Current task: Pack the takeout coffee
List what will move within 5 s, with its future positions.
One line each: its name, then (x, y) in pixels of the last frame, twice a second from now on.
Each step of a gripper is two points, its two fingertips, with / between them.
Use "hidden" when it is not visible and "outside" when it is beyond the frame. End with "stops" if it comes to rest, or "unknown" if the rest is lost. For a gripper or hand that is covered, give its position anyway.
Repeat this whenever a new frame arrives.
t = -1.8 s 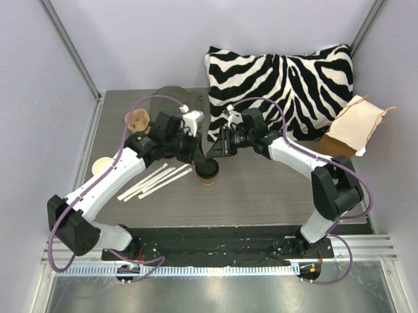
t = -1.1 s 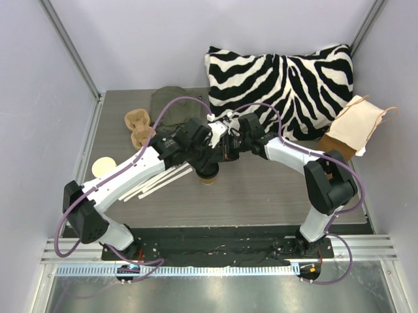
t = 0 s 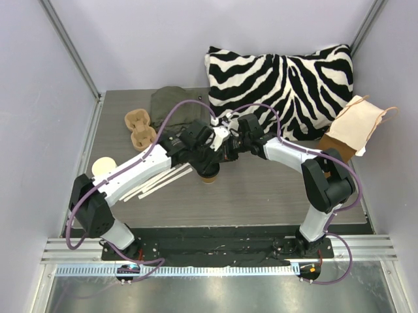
robot's left gripper: (204, 164)/(209, 169) (199, 176)/(205, 180) (193, 156)/(202, 159) (203, 157)/(211, 160) (204, 160)/(211, 163) (205, 159)/(212, 162) (208, 159)/(213, 160) (210, 158)/(213, 159) (212, 158)/(215, 159) stops
robot's right gripper: (210, 162)/(211, 162) (209, 162)/(210, 162) (211, 156)/(214, 156) (221, 170)/(224, 171) (219, 170)/(222, 171) (217, 169)/(221, 170) (217, 170)/(219, 170) (217, 171)/(218, 171) (218, 167)/(222, 169) (222, 165)/(225, 166) (222, 161)/(227, 162)

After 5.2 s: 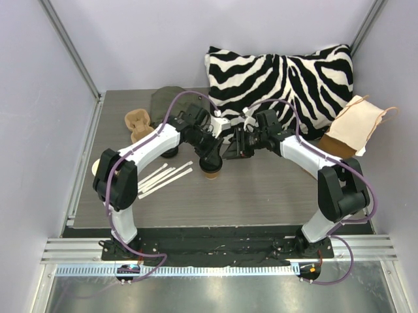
brown coffee cup with black lid: (210, 166) (211, 166) (211, 166) (210, 166) (210, 167) (210, 167) (210, 166) (209, 166) (204, 160) (195, 151) (191, 147)
robot's left gripper: (216, 161)/(219, 164) (207, 159)/(211, 162) (214, 153)/(215, 152) (212, 161)/(212, 161) (212, 151)/(213, 151) (210, 164)/(210, 164) (207, 155)/(210, 152) (169, 141)/(185, 140) (162, 140)/(179, 138) (153, 140)/(170, 136) (136, 134)/(156, 130)
robot's right gripper: (223, 157)/(227, 158) (223, 150)/(224, 151) (213, 147)/(213, 147) (213, 158)/(213, 158) (210, 144)/(211, 144) (211, 157)/(211, 157) (209, 140)/(211, 142) (211, 173)/(225, 168) (205, 176)/(220, 167) (189, 159)/(203, 151) (196, 142)/(212, 133)

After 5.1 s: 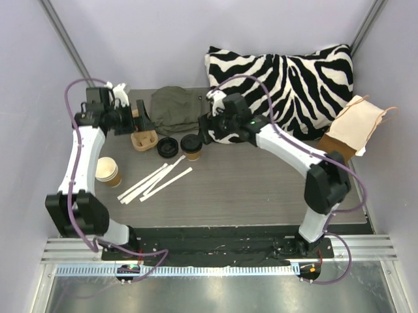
robot's left gripper: (135, 131)/(154, 128) (143, 135)/(153, 134) (150, 132)/(160, 131) (151, 133)/(156, 134) (150, 134)/(151, 134) (145, 131)/(145, 131) (137, 130)/(138, 130) (135, 129)/(135, 129) (143, 139)/(143, 139) (140, 124)/(140, 124) (135, 127)/(140, 128)
robot's right gripper: (197, 140)/(214, 130) (202, 146)/(218, 138) (204, 153)/(220, 145) (203, 153)/(220, 145) (203, 153)/(220, 145) (202, 153)/(218, 146) stops

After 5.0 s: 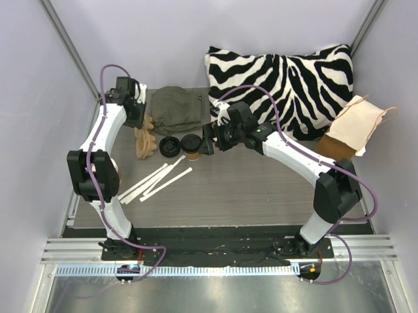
brown pulp cup carrier: (144, 135) (144, 135) (145, 135) (145, 135) (140, 135) (126, 133) (120, 134) (123, 134) (125, 132) (129, 133) (128, 135)
second brown pulp cup carrier: (146, 135) (146, 135) (147, 135) (147, 135) (142, 135) (127, 134) (121, 135) (124, 135) (126, 133) (130, 134) (130, 136)
robot's left gripper: (134, 127)/(140, 128) (140, 131)/(143, 129) (143, 130)/(146, 128) (142, 130)/(145, 128) (143, 129)/(143, 129) (126, 128)/(126, 128) (125, 134)/(125, 134) (130, 134)/(131, 134) (130, 130)/(130, 130) stops
robot's right gripper: (199, 152)/(215, 145) (199, 152)/(215, 145) (199, 152)/(215, 145) (199, 152)/(215, 145) (199, 152)/(215, 145) (198, 153)/(214, 147) (197, 153)/(213, 148) (196, 153)/(212, 147) (196, 152)/(211, 147) (195, 152)/(211, 147) (191, 147)/(206, 143)

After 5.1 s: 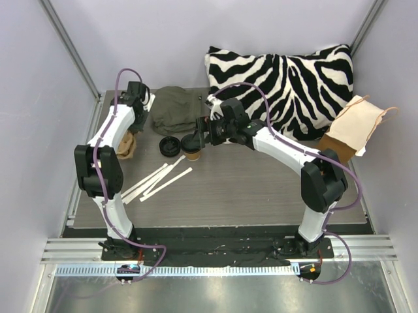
brown pulp cup carrier: (127, 135) (125, 136) (122, 136) (122, 136) (123, 135) (123, 135) (123, 135) (120, 134) (117, 125) (118, 110) (149, 110)
second brown pulp cup carrier: (129, 136) (127, 137) (124, 138) (125, 138) (126, 137) (129, 137) (130, 137) (133, 135) (137, 135) (139, 139) (140, 142)
robot's left gripper: (132, 132)/(132, 132) (127, 133)/(127, 133) (126, 132)/(126, 132) (128, 130)/(128, 130) (127, 130)/(128, 130) (129, 130)/(129, 130) (128, 129)/(128, 129) (126, 130)/(126, 130) (123, 125)/(123, 125) (122, 114)/(122, 114) (140, 100)/(140, 100)
robot's right gripper: (190, 146)/(204, 142) (154, 122)/(165, 122) (133, 144)/(144, 142) (135, 142)/(144, 141) (131, 143)/(141, 141) (133, 144)/(137, 144) (136, 144)/(136, 144) (140, 144)/(141, 144) (140, 145)/(141, 145) (134, 145)/(146, 144) (158, 119)/(170, 116)

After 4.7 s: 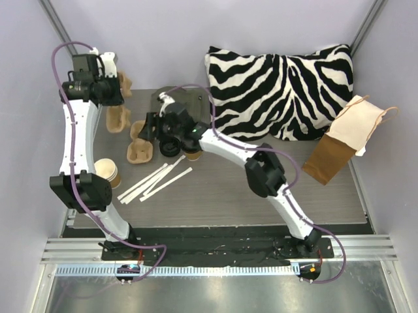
brown pulp cup carrier: (118, 102) (180, 118) (214, 128) (223, 139) (223, 147) (223, 149) (223, 151) (221, 150) (218, 151) (218, 156) (219, 160)
robot's left gripper: (123, 101)/(123, 101) (177, 116)/(177, 116) (218, 126)/(218, 126) (222, 140)/(222, 140) (222, 146)/(223, 146) (224, 149)/(224, 149) (224, 149)/(224, 149) (224, 148)/(224, 148) (223, 149)/(223, 150) (222, 148)/(229, 150) (219, 145)/(228, 147)
robot's right gripper: (140, 136)/(153, 134) (193, 125)/(204, 121) (220, 159)/(232, 152) (229, 148)/(235, 145) (232, 129)/(235, 129) (230, 127)/(234, 127) (230, 132)/(234, 132) (229, 131)/(232, 131) (229, 133)/(230, 133) (230, 138)/(230, 138) (231, 143)/(231, 143)

